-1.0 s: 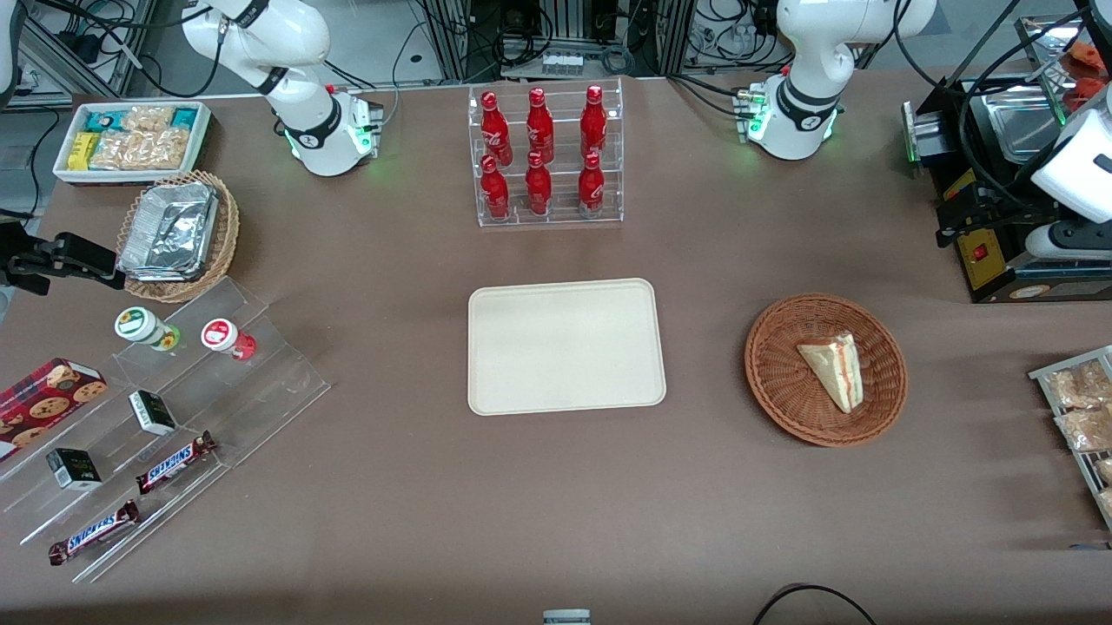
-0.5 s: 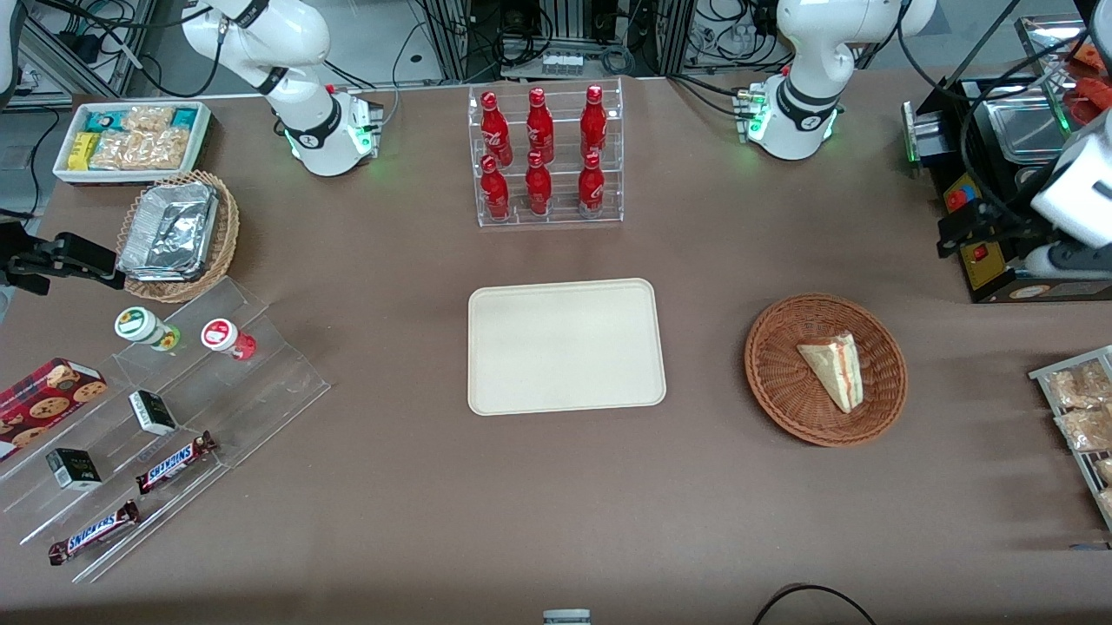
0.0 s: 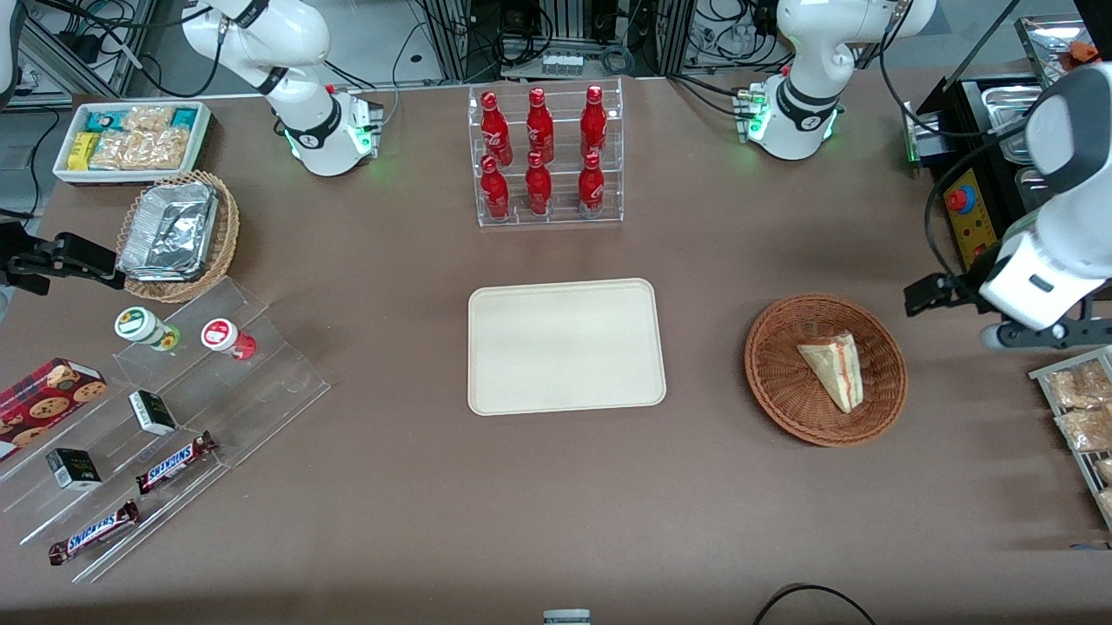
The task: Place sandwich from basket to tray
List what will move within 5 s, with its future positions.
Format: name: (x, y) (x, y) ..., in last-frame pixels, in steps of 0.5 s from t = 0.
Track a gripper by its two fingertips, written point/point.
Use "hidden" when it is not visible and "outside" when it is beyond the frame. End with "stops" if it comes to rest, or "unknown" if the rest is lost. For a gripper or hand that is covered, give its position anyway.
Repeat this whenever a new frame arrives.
triangular wrapped sandwich: (834, 368) (834, 368) (834, 368) (834, 368) (834, 368) (830, 365) (822, 361) (814, 357) (730, 354) (641, 351) (586, 347)
gripper: (912, 309)/(976, 306) (876, 343)/(931, 329) (842, 363)/(889, 347) (828, 362)/(873, 346) (821, 364)/(864, 349) (821, 363)/(853, 352) (838, 359)/(850, 355) (824, 339)/(833, 337) (731, 329)/(740, 328) (634, 328)/(643, 328) (577, 327)/(585, 327)

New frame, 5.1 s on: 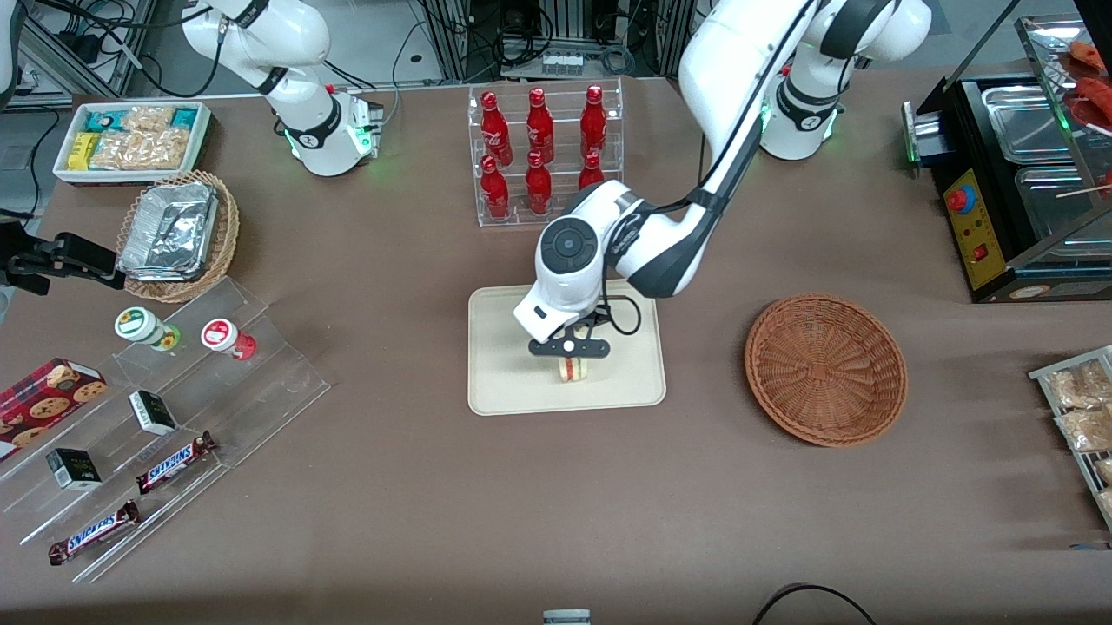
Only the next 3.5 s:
gripper: (568, 328)/(576, 328) (560, 329)/(568, 329) (545, 331)/(581, 332) (588, 325)/(643, 319) (712, 315)/(774, 302) (823, 297)/(890, 291) (907, 253)/(975, 256) (938, 239)/(1011, 241)

